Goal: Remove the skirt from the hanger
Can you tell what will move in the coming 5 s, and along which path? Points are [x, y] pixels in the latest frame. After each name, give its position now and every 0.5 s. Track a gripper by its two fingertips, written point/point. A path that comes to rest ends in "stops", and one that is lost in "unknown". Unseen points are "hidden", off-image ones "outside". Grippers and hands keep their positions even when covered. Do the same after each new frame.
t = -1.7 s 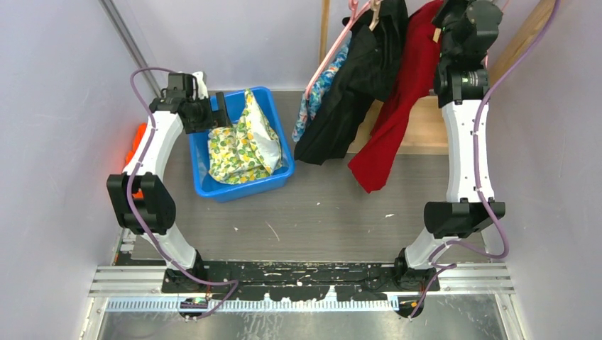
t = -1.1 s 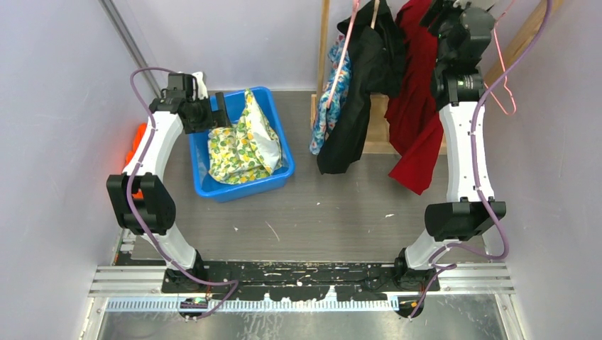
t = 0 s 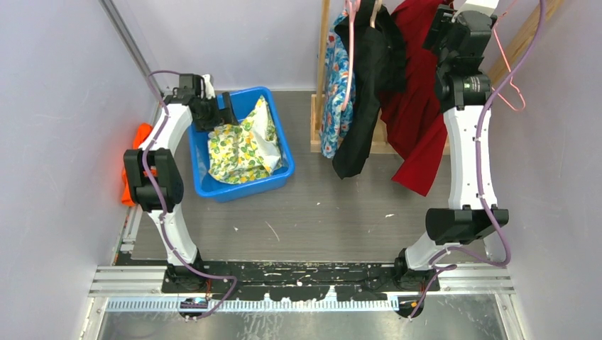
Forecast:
red pleated skirt: [417, 96] [412, 81] [410, 75] [407, 74] [403, 93] [413, 113] [417, 134] [387, 160] [363, 150] [351, 146] [346, 156]
light wooden hanger: hidden hidden hidden [440, 13] [442, 38] [455, 69] [462, 100] [437, 130] [404, 114] [384, 103] [376, 106]
black garment: [367, 85] [368, 85] [369, 86] [368, 85] [362, 85] [355, 87] [349, 88] [350, 79] [361, 65] [368, 58] [371, 56]
robot's left gripper: [215, 129]/[237, 123] [207, 127]/[230, 119] [206, 127]/[228, 119] [207, 127]/[229, 119] [208, 128]/[230, 120] [223, 124]/[245, 118] [241, 104]/[264, 102] [248, 86]/[271, 85] [250, 65]/[270, 65] [283, 71]/[289, 62] [279, 64]/[277, 62]
robot's right gripper: [438, 30]/[465, 36] [435, 35]/[453, 39] [438, 36]/[442, 37] [435, 26]/[439, 27] [429, 63]/[434, 64] [431, 91]/[436, 92] [448, 123]/[453, 123] [431, 157]/[436, 155] [383, 125]/[387, 124] [375, 128]/[378, 127] [369, 130]/[371, 129]

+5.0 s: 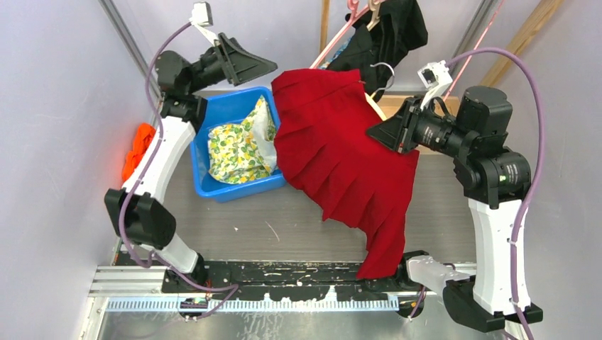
red pleated skirt: [346, 157] [344, 157] [343, 157] [341, 157] [341, 158] [337, 156] [323, 152] [315, 147] [310, 144] stops
light wooden hanger: [375, 106] [372, 104] [369, 103] [366, 102] [364, 102] [359, 100] [344, 95] [338, 91] [334, 87] [331, 85] [328, 83]
robot's left gripper: [277, 65]/[275, 65] [274, 97]/[274, 102] [262, 83]/[262, 86] [269, 79]/[268, 81] [286, 87]/[283, 90] [281, 95]/[280, 95] [255, 97]/[255, 97] [248, 100]/[248, 99] [246, 91]/[246, 90] [239, 93]/[239, 93] [232, 103]/[232, 103]
robot's right gripper: [368, 129]/[370, 128] [360, 122]/[363, 121] [362, 126]/[365, 125] [361, 125]/[363, 124] [359, 125]/[362, 124] [357, 124]/[360, 123] [345, 120]/[347, 118] [333, 114]/[335, 113] [332, 109]/[335, 108] [334, 111]/[337, 110] [335, 114]/[338, 112]

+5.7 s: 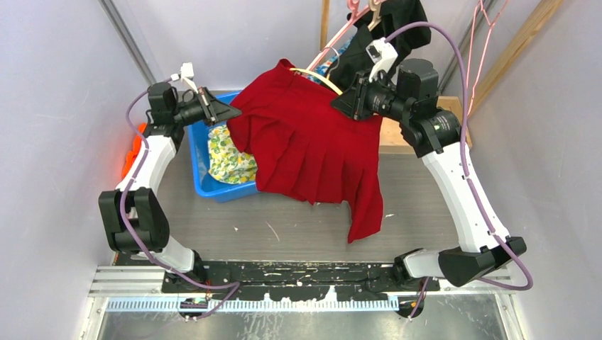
red pleated skirt: [310, 141] [313, 144] [304, 132] [312, 140] [312, 143] [310, 146] [309, 148] [309, 151] [306, 150] [300, 147] [296, 143]
light wooden hanger: [325, 82] [322, 80] [313, 75] [315, 81] [312, 84] [308, 87] [305, 89] [304, 91] [302, 91] [299, 87] [297, 82]
robot's left gripper: [239, 112]/[239, 112] [242, 118]/[242, 118] [233, 103]/[237, 98] [227, 59]/[228, 55] [283, 52]/[281, 56] [291, 69]/[290, 72] [314, 75]/[311, 80] [324, 82]/[325, 86] [323, 89]/[323, 89] [325, 79]/[325, 80] [320, 72]/[320, 72]
robot's right gripper: [334, 100]/[337, 99] [332, 94]/[336, 93] [321, 88]/[324, 88] [324, 98]/[326, 97] [315, 104]/[317, 103] [312, 104]/[314, 103] [310, 103]/[312, 102] [310, 105]/[312, 104] [309, 107]/[311, 106] [311, 101]/[313, 100] [308, 95]/[311, 93]

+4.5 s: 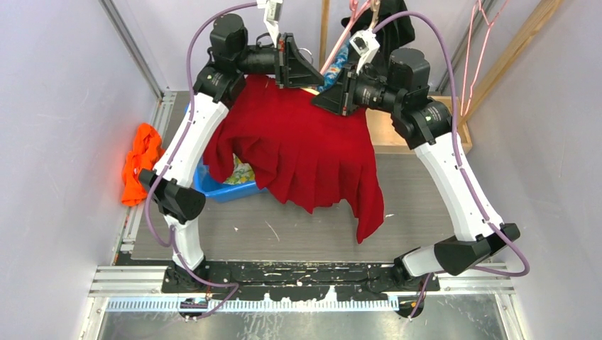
red pleated skirt: [299, 147] [296, 142] [293, 138] [304, 145] [303, 146] [298, 142] [294, 147] [301, 151] [305, 155] [293, 153] [287, 174]
light wooden hanger: [299, 86] [297, 82] [295, 77] [297, 81] [295, 83] [295, 80] [294, 85] [294, 91] [292, 96] [285, 95] [291, 131]
black garment: [372, 54] [376, 54] [381, 53] [382, 57] [382, 58] [382, 59] [381, 62] [381, 63] [380, 65] [377, 70] [371, 77]
robot's left gripper: [325, 78]/[325, 79] [320, 71]/[320, 72] [313, 57]/[320, 63] [300, 64]/[311, 67] [297, 68]/[308, 69] [297, 57]/[310, 60] [283, 54]/[308, 65] [263, 71]/[289, 85] [251, 83]/[274, 91] [250, 75]/[270, 78] [245, 58]/[251, 57]
robot's right gripper: [311, 100]/[313, 99] [308, 94]/[310, 92] [307, 90]/[310, 88] [308, 91]/[311, 90] [307, 94]/[310, 93] [307, 89]/[310, 88] [306, 93]/[309, 92] [305, 100]/[308, 98] [299, 98]/[302, 96] [294, 96]/[296, 95] [293, 96]/[293, 96]

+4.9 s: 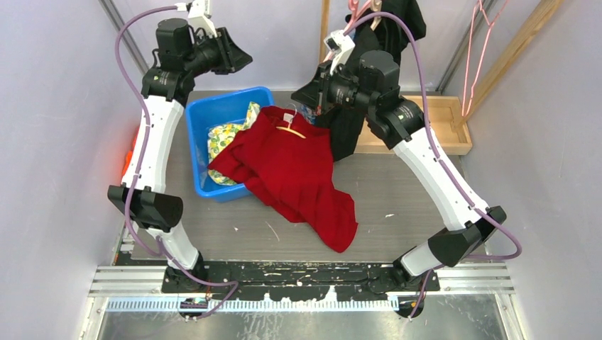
red pleated skirt: [287, 174] [287, 174] [287, 174] [287, 174] [287, 173] [285, 171] [284, 168] [283, 176] [285, 179] [287, 182] [289, 186]
light wooden hanger: [291, 131] [291, 131] [291, 131] [291, 131] [291, 131] [291, 128] [293, 117] [286, 123] [284, 125] [283, 125] [279, 125]
black garment: [371, 77] [371, 77] [381, 64] [379, 67] [382, 66] [380, 67] [376, 74] [380, 79] stops
robot's left gripper: [245, 57]/[251, 57] [242, 101]/[259, 101] [243, 109]/[259, 108] [246, 112]/[261, 112] [248, 113]/[262, 112] [248, 114]/[263, 113] [250, 114]/[264, 113] [266, 95]/[281, 96] [253, 103]/[272, 107] [267, 110]/[268, 110] [239, 122]/[239, 122]
robot's right gripper: [293, 95]/[293, 95] [294, 128]/[299, 126] [294, 141]/[298, 139] [291, 135]/[297, 133] [294, 138]/[303, 133] [297, 137]/[298, 137] [299, 120]/[301, 119] [291, 127]/[293, 125] [288, 131]/[290, 130] [291, 130]/[293, 128] [297, 131]/[299, 130]

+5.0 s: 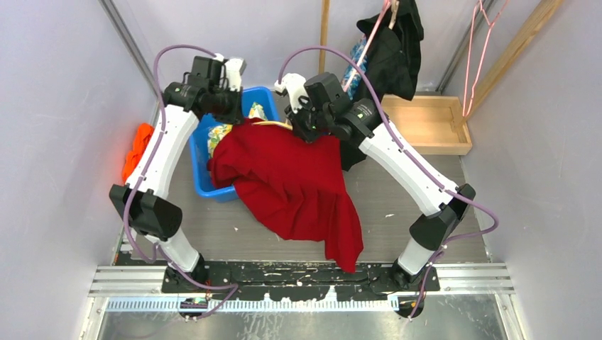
red pleated skirt: [289, 186] [291, 182] [294, 178] [298, 182] [296, 178] [290, 176] [294, 175] [305, 180] [305, 176] [295, 167] [282, 162]
light wooden hanger: [279, 125] [282, 119] [288, 113] [291, 116] [287, 114] [278, 116] [282, 112] [292, 112] [290, 109] [284, 107] [282, 112]
robot's left gripper: [242, 121]/[242, 121] [227, 129]/[228, 129] [240, 102]/[240, 102] [249, 123]/[249, 123] [261, 112]/[262, 112] [264, 109]/[264, 109] [258, 112]/[258, 112] [256, 117]/[256, 117] [259, 117]/[259, 117] [260, 91]/[260, 91] [255, 86]/[255, 86]
robot's right gripper: [297, 131]/[299, 130] [302, 129]/[304, 128] [316, 123]/[318, 121] [319, 131]/[321, 129] [304, 119]/[306, 117] [285, 124]/[287, 122] [291, 122]/[293, 120] [314, 118]/[316, 115] [305, 112]/[308, 110] [290, 109]/[293, 107] [284, 117]/[286, 116]

